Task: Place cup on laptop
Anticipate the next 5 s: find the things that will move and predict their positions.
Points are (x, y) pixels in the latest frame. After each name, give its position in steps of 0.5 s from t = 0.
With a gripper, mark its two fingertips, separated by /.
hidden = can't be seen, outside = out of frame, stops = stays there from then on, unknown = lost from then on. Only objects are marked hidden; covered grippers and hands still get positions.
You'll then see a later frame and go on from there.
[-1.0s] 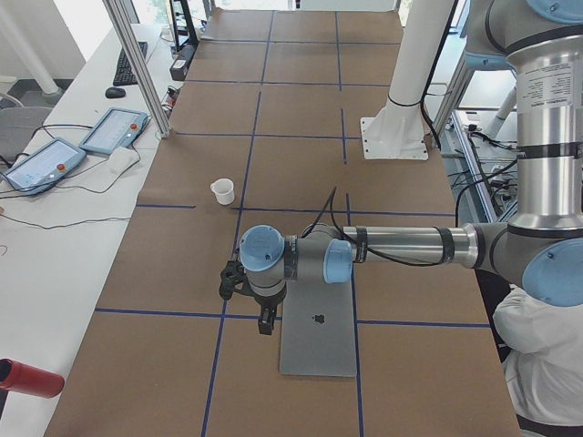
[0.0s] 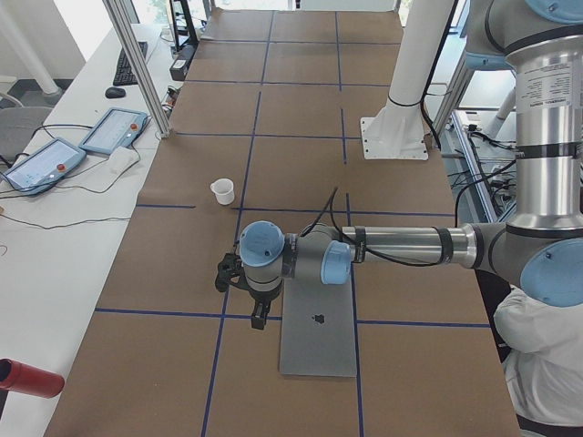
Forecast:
white cup with handle: (223, 191) (223, 191) (223, 191) (223, 191) (223, 191) (224, 190) (225, 190) (233, 204) (244, 223) (255, 242) (286, 279)
black robot gripper: (254, 327)/(261, 329) (221, 273)/(228, 274) (191, 222)/(198, 223) (192, 202)/(200, 204) (194, 182)/(201, 184) (201, 184)/(207, 185) (209, 188)/(213, 187) (218, 204)/(221, 203) (227, 225)/(231, 224) (237, 246)/(240, 245) (266, 283)/(271, 282)

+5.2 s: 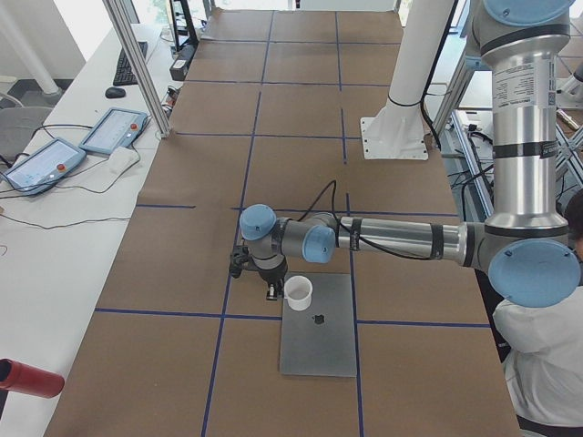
white cup with handle: (298, 293) (306, 306) (312, 311) (317, 315) stops
black robot gripper: (278, 297)/(282, 296) (286, 314)/(290, 312) (292, 320)/(295, 318) (297, 325)/(301, 324) (291, 328)/(297, 328) (283, 331)/(290, 332) (272, 333)/(280, 334) (265, 332)/(273, 333) (260, 330)/(268, 331) stops

